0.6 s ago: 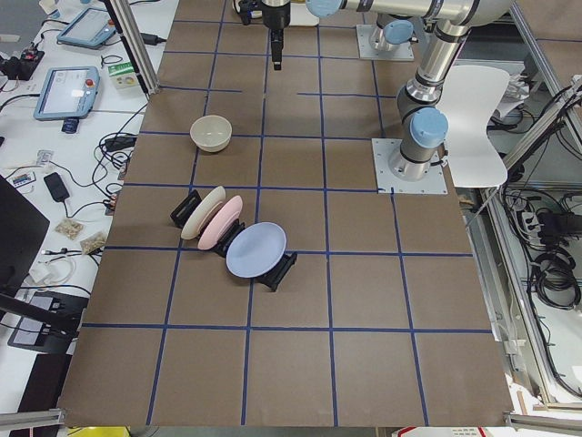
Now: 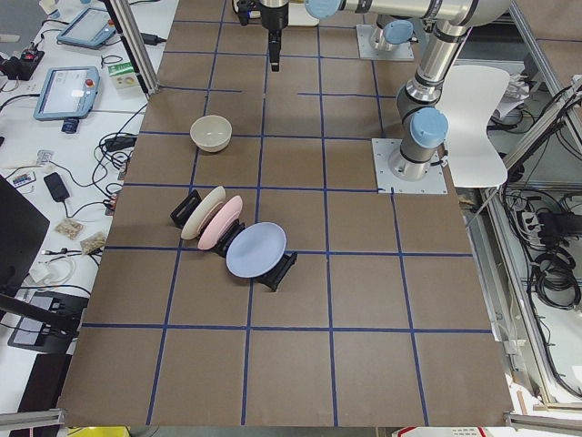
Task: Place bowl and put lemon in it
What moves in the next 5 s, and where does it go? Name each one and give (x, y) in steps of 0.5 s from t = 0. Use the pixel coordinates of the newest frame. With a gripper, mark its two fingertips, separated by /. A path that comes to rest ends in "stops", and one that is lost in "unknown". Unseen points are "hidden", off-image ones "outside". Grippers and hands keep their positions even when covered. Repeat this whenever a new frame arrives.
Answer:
cream bowl: (211, 133) (211, 133) (211, 133) (211, 133) (211, 133) (211, 132) (213, 127) (215, 123) (222, 115) (245, 95) (260, 82)
right gripper (near arm): (275, 71)/(275, 62) (242, 105)/(243, 96) (211, 139)/(212, 128) (205, 157)/(207, 145) (207, 155)/(209, 147) (210, 151)/(211, 146) (212, 146)/(213, 141) (214, 141)/(215, 136) (222, 132)/(222, 127) (246, 112)/(246, 107) (262, 98)/(262, 92)

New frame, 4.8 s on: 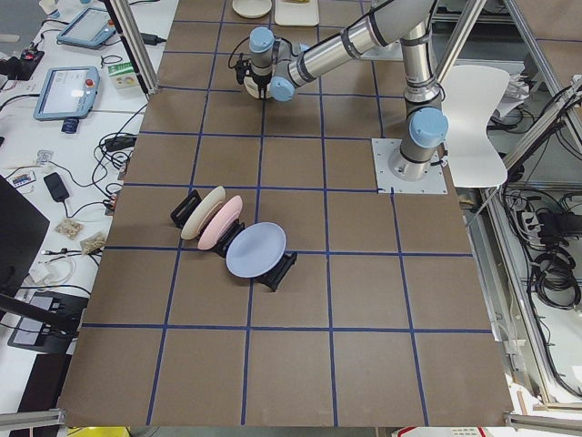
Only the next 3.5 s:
right gripper (near arm): (263, 98)/(263, 93) (261, 97)/(261, 90) (258, 95)/(259, 87) (261, 90)/(261, 81) (267, 81)/(268, 72) (274, 72)/(274, 63) stops
left gripper (far arm): outside outside outside outside outside (257, 85)/(258, 75) (260, 76)/(261, 67) (262, 67)/(263, 58)

